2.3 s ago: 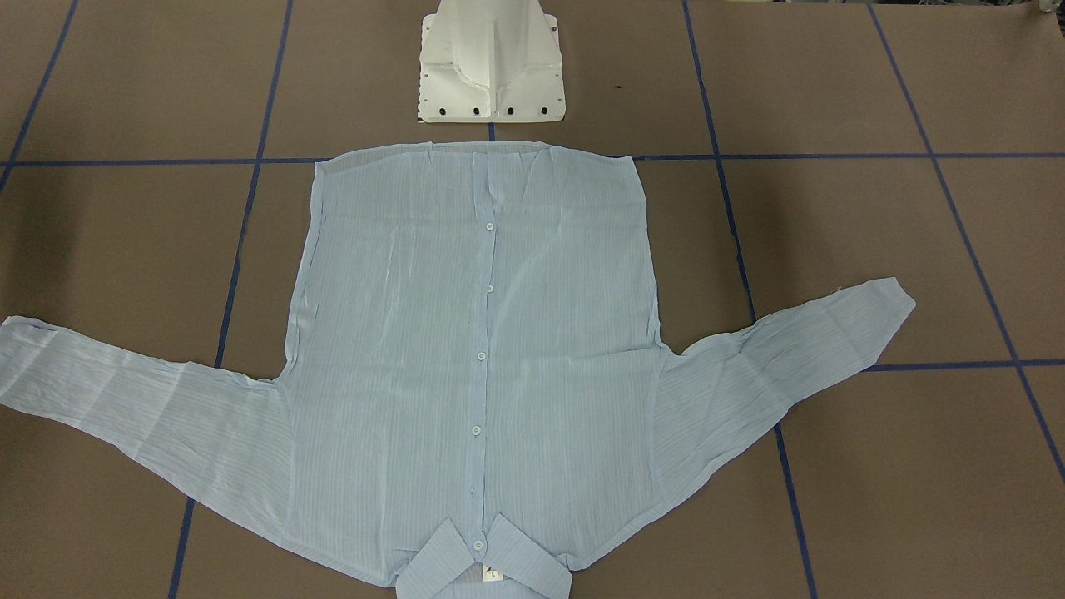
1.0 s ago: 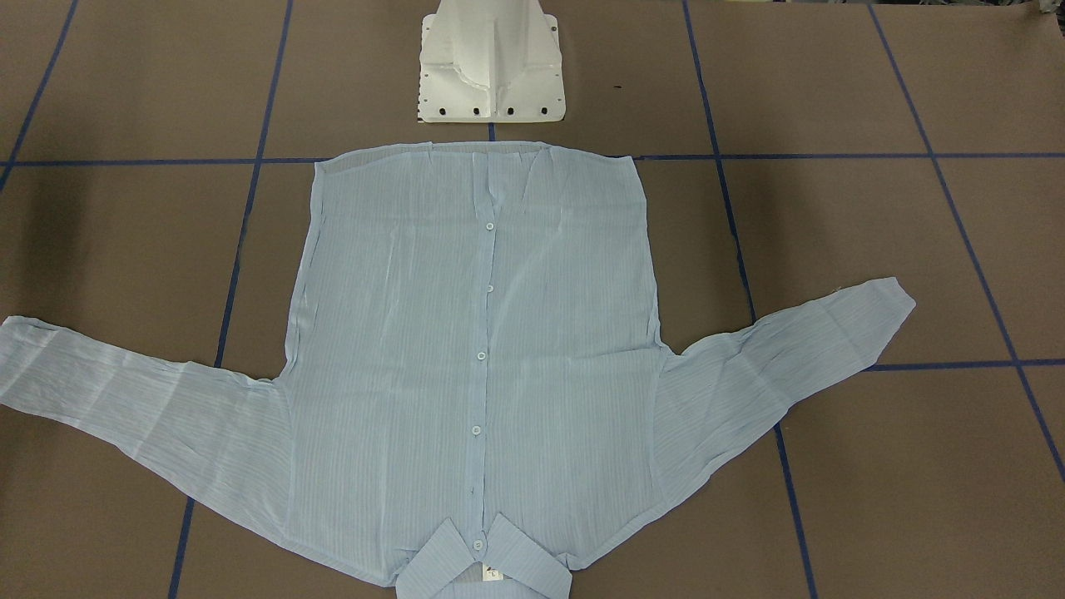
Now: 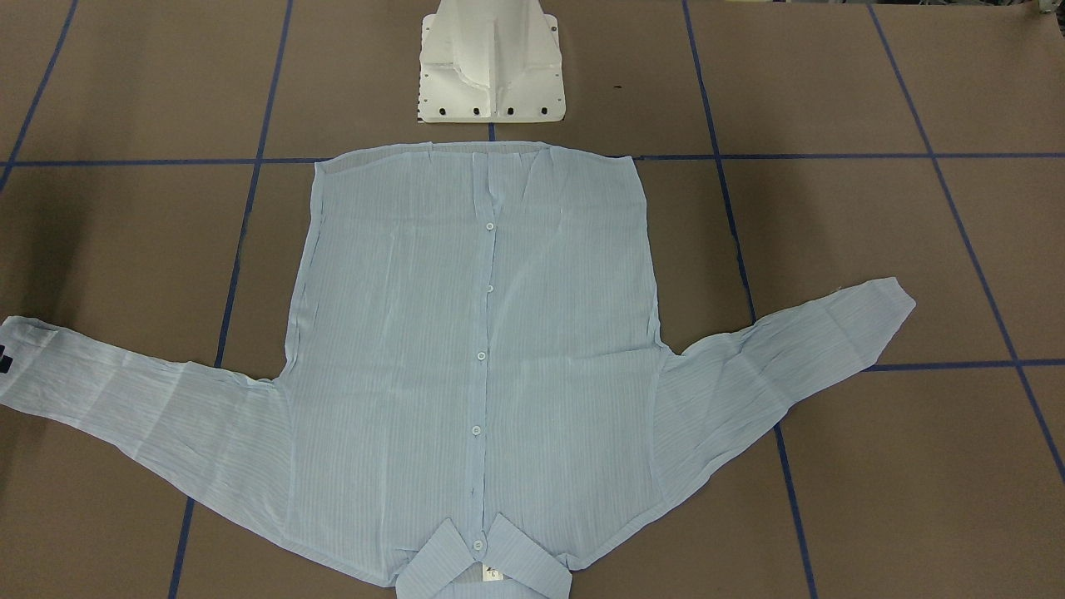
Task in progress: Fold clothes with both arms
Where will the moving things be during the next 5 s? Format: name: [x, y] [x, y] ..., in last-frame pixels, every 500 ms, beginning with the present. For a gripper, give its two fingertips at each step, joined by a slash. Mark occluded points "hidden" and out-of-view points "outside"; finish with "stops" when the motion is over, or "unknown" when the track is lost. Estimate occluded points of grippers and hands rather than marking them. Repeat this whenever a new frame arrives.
light blue button-up shirt: [466, 371] [466, 371] [466, 371] [466, 371] [466, 371] [470, 371] [477, 371] [493, 370] [503, 369] stops
robot's right gripper: [8, 366]/outside outside outside outside outside outside [95, 396]/[95, 396] [281, 399]/[280, 399] [474, 409]/[473, 409] [581, 407]/[581, 406] [624, 404]/[589, 391]

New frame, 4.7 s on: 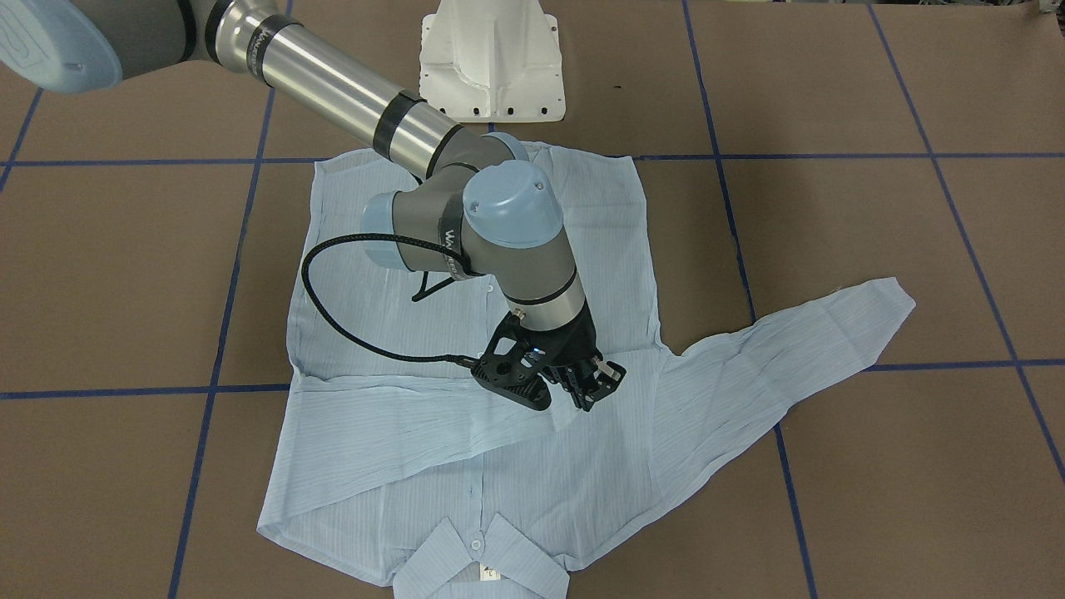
light blue button-up shirt: [506, 369] [506, 369] [506, 369] [506, 369] [506, 369] [505, 369] [503, 369] [495, 370] [486, 371] [480, 370] [476, 369]
robot's left gripper: outside outside/[1058, 232] [1001, 289]/[947, 276] [935, 309]/[890, 303] [916, 307]/[877, 302] [896, 306]/[887, 305] [868, 294]/[868, 294] [786, 326]/[785, 326] [560, 359]/[559, 359] [424, 352]/[406, 355] [404, 322]/[342, 325]
robot's right gripper: [590, 407]/[586, 405] [641, 399]/[593, 382] [637, 380]/[577, 361] [604, 378]/[545, 359] [597, 382]/[538, 362] [596, 382]/[538, 363] [580, 380]/[523, 361] [412, 385]/[358, 370] [201, 401]/[146, 390] [159, 403]/[104, 393] [169, 398]/[116, 385]

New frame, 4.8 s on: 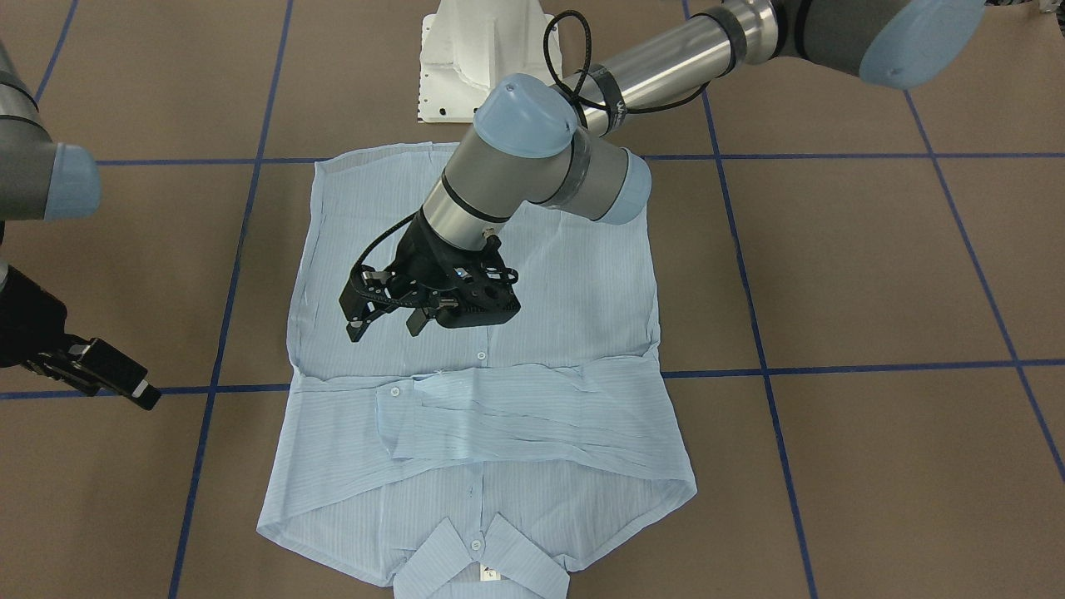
robot's left gripper: [408, 333]/[358, 337] [424, 294]/[359, 291] [534, 267]/[479, 253] [608, 281]/[555, 265] [619, 271]/[566, 254] [619, 271]/[566, 254] [618, 271]/[566, 255] [618, 272]/[566, 255] [628, 245]/[581, 237] [641, 171]/[598, 176] [651, 160]/[614, 168]
robot's right gripper: [155, 403]/[101, 391] [251, 371]/[200, 358] [334, 300]/[291, 283] [354, 221]/[315, 203] [348, 208]/[307, 187] [355, 187]/[319, 166] [345, 186]/[311, 167] [332, 185]/[316, 175] [319, 176]/[319, 176] stops

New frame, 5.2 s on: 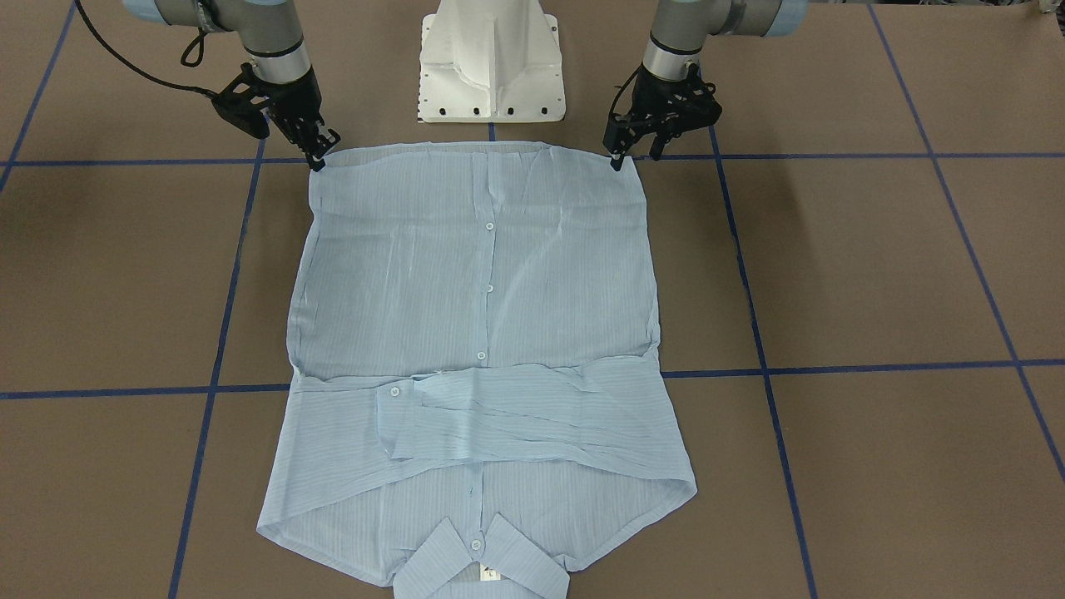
light blue button-up shirt: [476, 369] [476, 369] [476, 369] [473, 343] [470, 315] [467, 283] [464, 254] [461, 231] [464, 280] [468, 329] [468, 335]
robot's left gripper: [651, 161]/[615, 170] [641, 164]/[612, 172] [619, 164]/[619, 164] [611, 147]/[611, 147] [602, 89]/[602, 89] [598, 40]/[598, 40] [594, 2]/[594, 2] outside [632, 109]/[632, 109] [637, 218]/[636, 218] [642, 332]/[642, 332]
robot's right gripper: [319, 171]/[319, 170] [319, 171]/[319, 171] [320, 170]/[320, 170] [323, 158]/[323, 158] [308, 95]/[308, 95] [295, 39]/[295, 39] [290, 17]/[290, 17] [258, 30]/[257, 30] [255, 141]/[255, 141] [273, 249]/[273, 248] [289, 340]/[288, 340]

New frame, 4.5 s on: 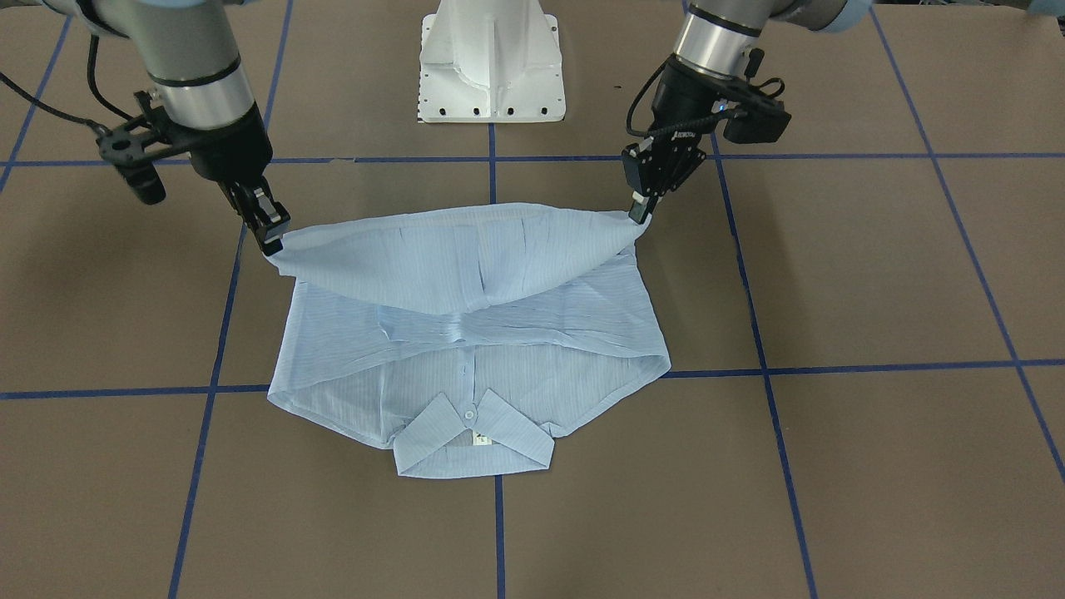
robot's left gripper: [637, 222]/[637, 222] [643, 335]/[642, 335] [661, 390]/[661, 390] [666, 398]/[666, 398] [673, 398]/[662, 402] [699, 365]/[651, 371] [699, 350]/[651, 352] [707, 340]/[660, 341] [718, 334]/[671, 336] [718, 331]/[671, 332] [712, 324]/[665, 323]
robot's right gripper: [274, 252]/[274, 252] [289, 343]/[288, 343] [275, 391]/[275, 391] [279, 412]/[278, 412] [294, 419]/[275, 398] [295, 340]/[258, 308] [308, 284]/[274, 255] [315, 274]/[282, 245] [317, 272]/[300, 255] [311, 258]/[310, 258] [315, 207]/[314, 206]

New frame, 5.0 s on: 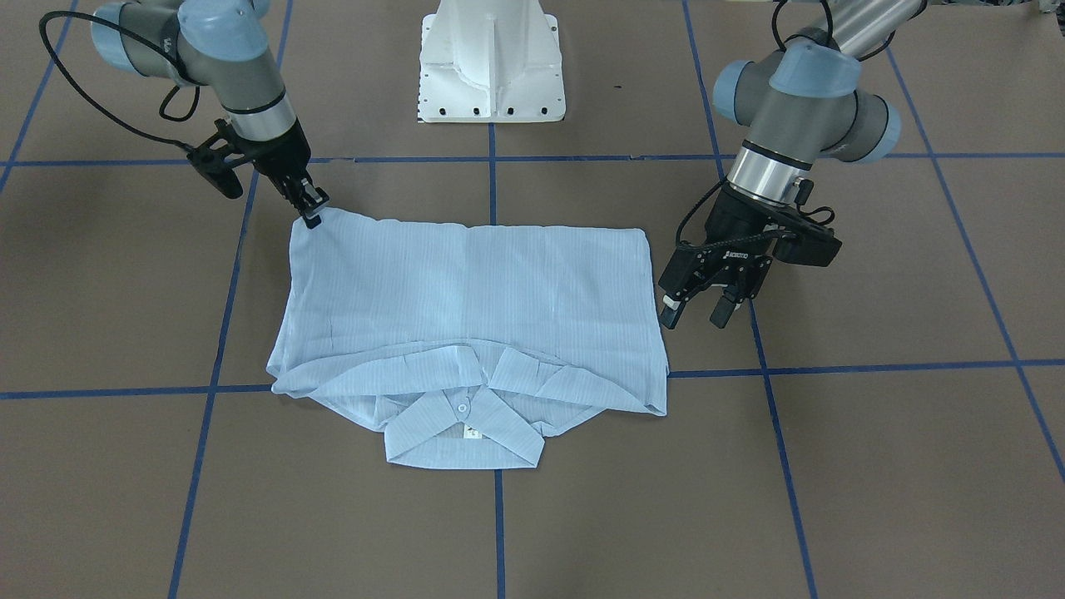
light blue button-up shirt: [469, 333] [446, 276] [424, 219] [423, 216] [423, 216] [423, 216] [423, 216] [423, 217] [475, 277] [511, 326] [511, 326]
robot's left gripper: [713, 325]/[666, 325] [689, 287]/[644, 284] [667, 247]/[626, 246] [631, 205]/[592, 212] [614, 200]/[575, 210] [608, 201]/[572, 211] [604, 209]/[575, 219] [604, 235]/[603, 235] [634, 365]/[633, 365] [624, 469]/[615, 472] [664, 368]/[619, 370]
robot's right gripper: [314, 214]/[314, 214] [339, 112]/[338, 112] [354, 53]/[347, 49] [351, 109]/[316, 83] [326, 169]/[286, 143] [314, 199]/[275, 171] [313, 206]/[273, 178] [309, 216]/[270, 186] [311, 218]/[273, 188] [333, 218]/[293, 190] [409, 213]/[364, 192]

